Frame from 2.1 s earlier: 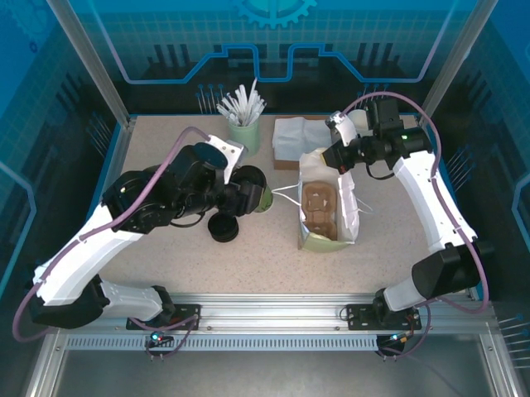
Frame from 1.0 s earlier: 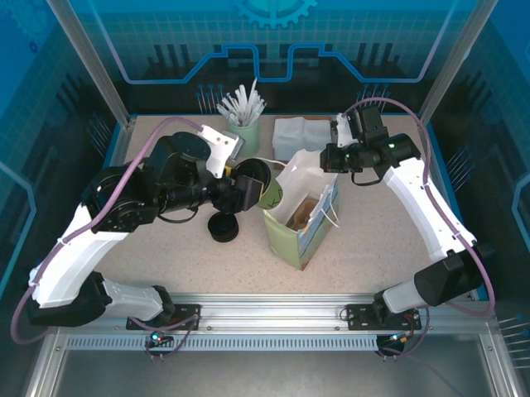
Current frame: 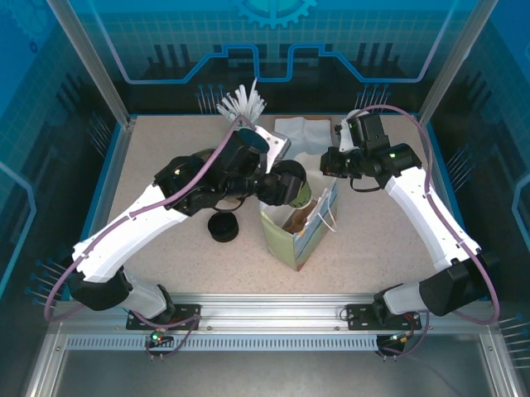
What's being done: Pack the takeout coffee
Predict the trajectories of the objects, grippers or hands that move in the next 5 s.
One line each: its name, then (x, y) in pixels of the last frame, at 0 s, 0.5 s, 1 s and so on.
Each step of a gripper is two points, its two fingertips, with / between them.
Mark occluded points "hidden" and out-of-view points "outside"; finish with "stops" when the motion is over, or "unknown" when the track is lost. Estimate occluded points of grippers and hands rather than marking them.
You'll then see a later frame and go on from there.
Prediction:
green coffee cup with black lid: (293, 185) (297, 187) (301, 189) (301, 194) (301, 197) stops
green paper bag with white handles: (299, 213) (299, 212) (298, 212) (296, 208) (296, 208) (295, 208) (294, 207) stops
brown pulp cup carrier: (299, 224) (299, 223) (300, 222) (297, 222) (296, 222) (293, 223) (292, 223) (291, 222) stops
robot's left gripper: (273, 173)/(296, 184) (282, 175)/(303, 188) (285, 176)/(305, 188) (284, 186)/(304, 199) (283, 186)/(305, 198) (287, 188)/(308, 199) (286, 191)/(307, 201) (283, 189)/(305, 198) stops
robot's right gripper: (322, 165)/(323, 165) (317, 159)/(318, 159) (315, 167)/(316, 167) (312, 164)/(313, 164) (309, 164)/(310, 164) (310, 164)/(311, 164) (306, 167)/(306, 167) (315, 162)/(316, 162) (313, 164)/(313, 164) (308, 164)/(308, 164) (308, 165)/(308, 165)

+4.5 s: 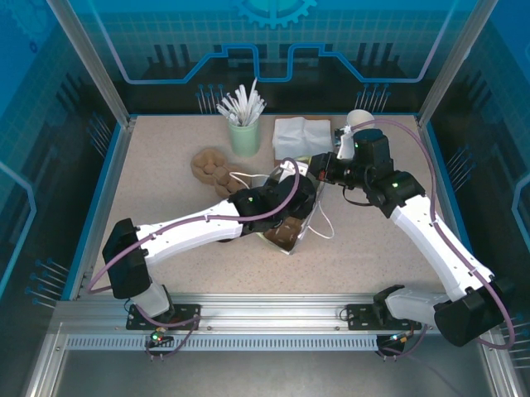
green coffee cup with black lid: (299, 198) (297, 199) (296, 200) (296, 200) (295, 199) (295, 199) (295, 199) (293, 201) (291, 203) (289, 206) (287, 208)
green paper bag with white handles: (292, 205) (290, 206) (289, 206) (289, 206) (290, 204) (290, 204) (290, 204) (287, 205) (283, 206) (281, 208) (279, 211)
brown pulp cup carrier: (289, 222) (287, 222) (287, 222) (287, 223) (287, 222) (287, 222) (287, 222) (285, 222) (282, 222) (280, 223) (277, 223)
robot's left gripper: (284, 188)/(306, 195) (283, 188)/(305, 195) (282, 187)/(304, 196) (282, 186)/(304, 195) (278, 186)/(300, 196) (279, 187)/(301, 196) (280, 187)/(302, 196) (274, 193)/(295, 201) (275, 190)/(296, 198) (274, 189)/(295, 197) (269, 198)/(290, 205)
robot's right gripper: (308, 164)/(308, 164) (308, 165)/(308, 165) (305, 166)/(306, 167) (305, 165)/(305, 165) (306, 164)/(306, 164) (306, 163)/(307, 163) (307, 163)/(307, 163) (302, 164)/(303, 164) (301, 163)/(302, 163) (297, 162)/(297, 162) (297, 169)/(297, 169)

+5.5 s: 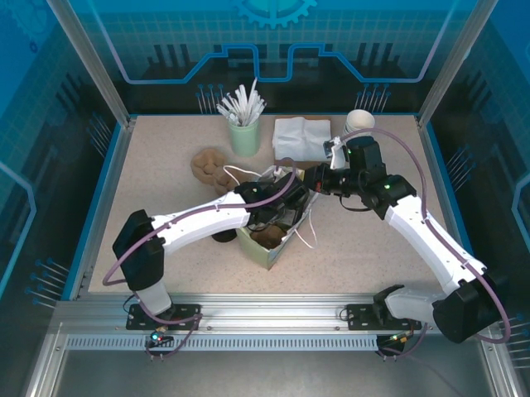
green coffee cup with black lid: (283, 215) (280, 220) (279, 220) (279, 220) (279, 220) (281, 220) (285, 218) hidden hidden (314, 225) (316, 226)
green paper bag with white handles: (277, 216) (276, 217) (275, 216) (274, 216) (275, 216) (277, 216) (282, 214) (291, 221) (298, 227) (301, 228) (306, 230)
brown pulp cup carrier: (276, 227) (274, 228) (274, 229) (273, 229) (274, 229) (276, 229) (281, 227) hidden hidden hidden (312, 243)
robot's left gripper: (271, 205)/(292, 211) (271, 205)/(292, 212) (272, 204)/(293, 210) (273, 204)/(293, 210) (273, 204)/(294, 209) (273, 203)/(298, 208) (272, 200)/(300, 206) (272, 193)/(301, 198) (272, 190)/(301, 195) (279, 189)/(309, 191) (280, 188)/(310, 188)
robot's right gripper: (301, 179)/(301, 179) (302, 180)/(310, 183) (329, 159)/(342, 164) (342, 170)/(353, 180) (340, 176)/(350, 187) (327, 180)/(337, 191) (320, 183)/(331, 194) (320, 183)/(330, 193) (320, 183)/(331, 193) (322, 188)/(334, 199) (327, 194)/(339, 206)

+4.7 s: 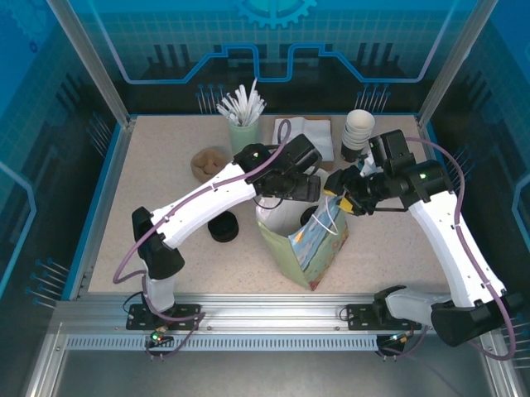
green coffee cup with black lid: (314, 225) (317, 227) (302, 214) (281, 196) (271, 189) stops
green paper bag with white handles: (303, 229) (308, 230) (295, 222) (280, 206) (273, 198) (268, 196) stops
brown pulp cup carrier: hidden (312, 243) (299, 231) (282, 215) (273, 209) (268, 209) stops
robot's left gripper: (281, 190)/(310, 192) (279, 184)/(310, 184) (275, 159)/(305, 156) (240, 148)/(269, 141) (219, 141)/(247, 131) (216, 143)/(245, 134) (203, 132)/(231, 119) (190, 118)/(217, 106) (190, 115)/(217, 105) (186, 113)/(212, 101) (195, 112)/(213, 102)
robot's right gripper: (325, 191)/(337, 203) (330, 199)/(337, 206) (324, 197)/(324, 197) (306, 179)/(306, 179) (294, 166)/(294, 166) (290, 166)/(291, 167) (288, 157)/(298, 166) (314, 147)/(327, 157) (334, 172)/(347, 176) (337, 190)/(348, 193) (333, 191)/(344, 194)

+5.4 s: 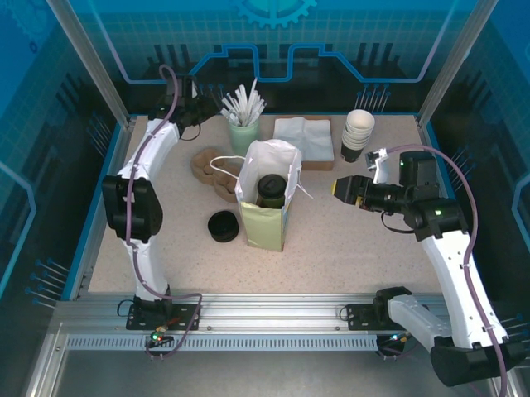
white wrapped straw: (233, 121) (234, 121) (233, 120) (231, 118) (229, 115) (221, 101) (221, 83) (232, 101) (246, 154) (253, 185) (252, 201)
robot's left gripper: (205, 112)/(218, 104) (213, 112)/(225, 105) (216, 116)/(222, 112) (218, 113)/(220, 113) (213, 99)/(214, 98) (204, 85)/(205, 85) (196, 66)/(196, 66) (198, 93)/(199, 94) (212, 142)/(212, 143) (239, 168)/(239, 168) (242, 185)/(242, 185)
robot's right gripper: (332, 187)/(342, 191) (330, 185)/(341, 189) (329, 184)/(340, 188) (328, 184)/(339, 189) (329, 184)/(340, 188) (329, 181)/(340, 185) (329, 177)/(340, 181) (331, 176)/(342, 179) (336, 176)/(347, 179) (337, 181)/(348, 184) (338, 183)/(349, 187)

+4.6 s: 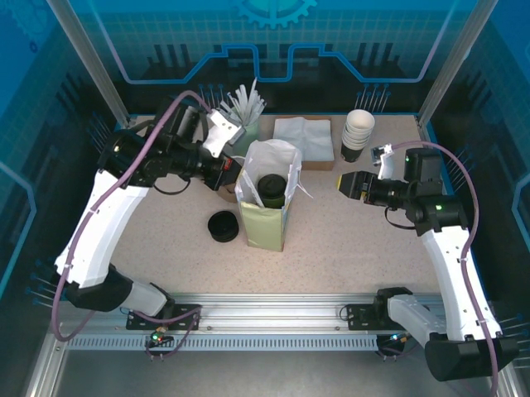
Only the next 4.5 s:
white wrapped straw: (253, 190) (252, 203) hidden hidden hidden hidden hidden hidden hidden hidden
robot's left gripper: (241, 172)/(241, 172) (240, 183)/(244, 186) (226, 159)/(248, 172) (183, 167)/(210, 167) (180, 182)/(207, 180) (179, 186)/(206, 184) (180, 189)/(207, 186) (181, 192)/(208, 189) stops
robot's right gripper: (337, 182)/(348, 185) (338, 184)/(349, 187) (339, 173)/(352, 177) (340, 117)/(355, 122) (320, 96)/(336, 99) (293, 119)/(308, 120) (292, 137)/(308, 136) (294, 143)/(309, 141) (297, 145)/(306, 144) (298, 141)/(303, 140)

